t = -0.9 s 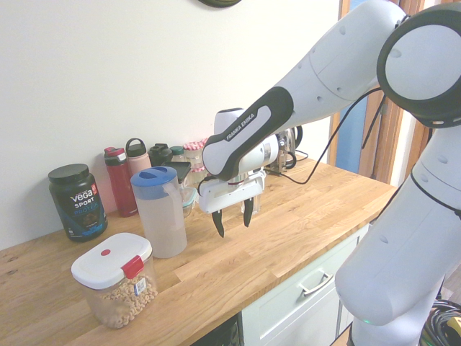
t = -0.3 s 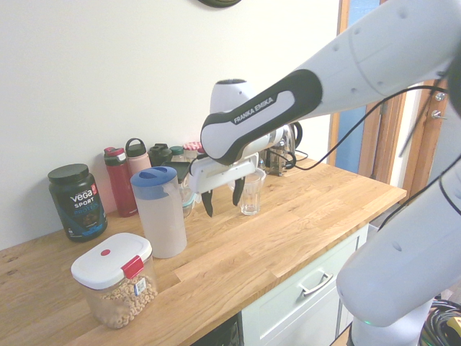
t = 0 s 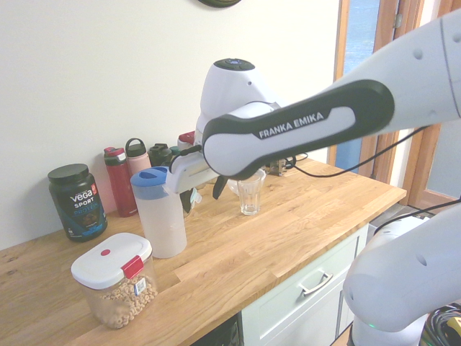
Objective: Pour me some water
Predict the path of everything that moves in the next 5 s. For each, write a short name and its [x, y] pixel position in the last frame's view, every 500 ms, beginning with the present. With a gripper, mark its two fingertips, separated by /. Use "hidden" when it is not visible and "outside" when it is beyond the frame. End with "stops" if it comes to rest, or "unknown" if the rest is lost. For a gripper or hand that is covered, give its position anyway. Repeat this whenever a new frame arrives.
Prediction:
translucent pitcher with blue lid: [161, 212] [161, 212] [161, 212] [161, 212] [158, 213] [164, 212] [206, 205] [264, 197] [290, 184] [289, 168] [288, 158]
white gripper with black fingers: [188, 213]/[215, 200] [166, 217]/[193, 202] [160, 213]/[186, 199] [164, 212]/[180, 203] [167, 211]/[175, 206] [176, 206]/[182, 202] [221, 196]/[226, 192] [282, 185]/[287, 181] [307, 170]/[312, 166] [302, 153]/[305, 150] [296, 143]/[298, 140]

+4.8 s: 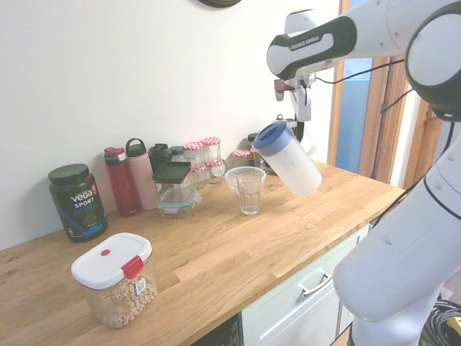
translucent pitcher with blue lid: [288, 158] [287, 158] [287, 158] [286, 158] [285, 156] [283, 154] [291, 158] [296, 163] [263, 171] [215, 180] [189, 191]
white gripper with black fingers: [298, 143]/[300, 140] [293, 142]/[295, 140] [288, 142]/[290, 139] [284, 142]/[286, 139] [288, 142]/[290, 139] [292, 141]/[294, 138] [304, 143]/[308, 140] [311, 152]/[316, 148] [279, 164]/[284, 161] [231, 178]/[237, 175] [203, 191]/[209, 188]

